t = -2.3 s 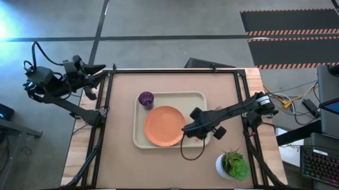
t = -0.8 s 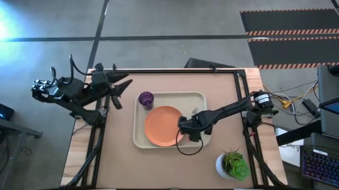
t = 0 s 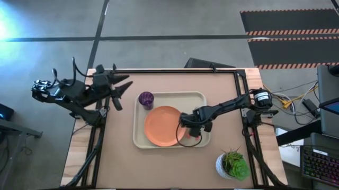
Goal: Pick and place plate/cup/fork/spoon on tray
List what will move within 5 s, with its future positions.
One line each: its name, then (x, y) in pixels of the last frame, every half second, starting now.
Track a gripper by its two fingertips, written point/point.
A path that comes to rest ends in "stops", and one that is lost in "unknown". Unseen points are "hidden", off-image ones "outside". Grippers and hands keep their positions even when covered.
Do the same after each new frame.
robot's left gripper: (123, 73)/(126, 77) (123, 72)/(125, 77) (123, 72)/(125, 77) (122, 71)/(125, 76) (111, 73)/(113, 78) (93, 71)/(94, 76) (100, 75)/(101, 80) (103, 74)/(105, 79) (95, 70)/(96, 75) (87, 67)/(88, 72) (89, 68)/(90, 73)
robot's right gripper: (189, 126)/(189, 126) (187, 125)/(187, 124) (188, 124)/(187, 124) (192, 104)/(192, 103) (191, 102)/(192, 101) (189, 106)/(189, 106) (203, 116)/(204, 115) (206, 118)/(211, 116) (189, 124)/(193, 125) (182, 129)/(183, 129) (183, 130)/(183, 130)

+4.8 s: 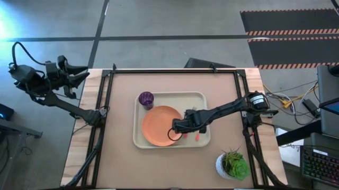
robot's right gripper: (183, 128)/(183, 128) (182, 132)/(182, 132) (184, 134)/(184, 134) (183, 131)/(183, 131) (184, 130)/(184, 130) (185, 131)/(185, 131) (182, 130)/(182, 130) (181, 129)/(182, 129) (185, 133)/(186, 133) (178, 134)/(178, 134) (181, 138)/(181, 138)

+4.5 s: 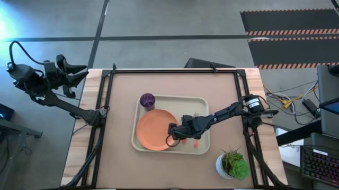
robot's right gripper: (178, 134)/(178, 134) (181, 138)/(181, 138) (183, 138)/(183, 139) (184, 140)/(185, 140) (185, 141)/(185, 141) (198, 138)/(198, 138) (200, 137)/(200, 137) (201, 135)/(202, 135) (200, 137)/(200, 137) (198, 137)/(198, 137) (196, 135)/(196, 135)

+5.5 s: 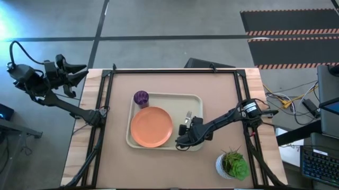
robot's right gripper: (192, 132)/(192, 132) (189, 129)/(189, 129) (176, 130)/(176, 130) (177, 133)/(177, 133) (180, 133)/(181, 133) (168, 128)/(168, 128) (167, 130)/(167, 130) (176, 126)/(176, 126) (167, 133)/(168, 133) (171, 132)/(171, 132) (173, 132)/(173, 132)

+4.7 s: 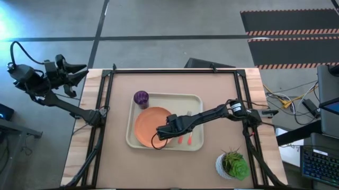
fork with orange handle: (185, 127) (185, 127) (185, 127) (185, 127) (185, 127) (186, 127) (188, 125) (191, 124) (193, 122) stops
spoon with orange handle: (192, 130) (192, 130) (192, 130) (192, 130) (192, 130) (193, 129) (196, 128) (198, 127) (200, 124) stops
orange plate: (155, 127) (157, 127) (159, 127) (160, 127) (160, 127) (161, 127) (164, 125) (166, 124) stops
purple cup: (141, 99) (141, 99) (141, 99) (141, 99) (141, 99) (142, 99) (145, 98) (148, 97) stops
beige tray: (165, 122) (165, 122) (165, 122) (165, 122) (165, 122) (166, 121) (169, 120) (172, 119) stops
robot's right gripper: (170, 132)/(170, 132) (173, 132)/(174, 132) (172, 128)/(172, 128) (177, 113)/(177, 113) (191, 107)/(191, 107) (191, 104)/(191, 104) (196, 105)/(196, 105) (201, 102)/(201, 102) (203, 98)/(203, 98) (189, 84)/(189, 84) (199, 86)/(199, 86)

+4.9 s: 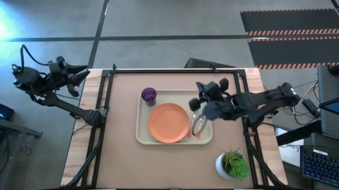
robot's left gripper: (88, 66)/(90, 71) (93, 74)/(94, 78) (98, 90)/(97, 95) (95, 92)/(94, 97) (104, 107)/(102, 112) (113, 117)/(111, 122) (123, 123)/(121, 128) (127, 119)/(126, 124) (132, 106)/(132, 110) stops
robot's right gripper: (200, 80)/(200, 80) (198, 101)/(198, 101) (199, 129)/(199, 129) (220, 118)/(220, 118) (224, 121)/(224, 121) (225, 123)/(225, 122) (225, 121)/(225, 121) (224, 117)/(224, 116) (217, 112)/(217, 111) stops

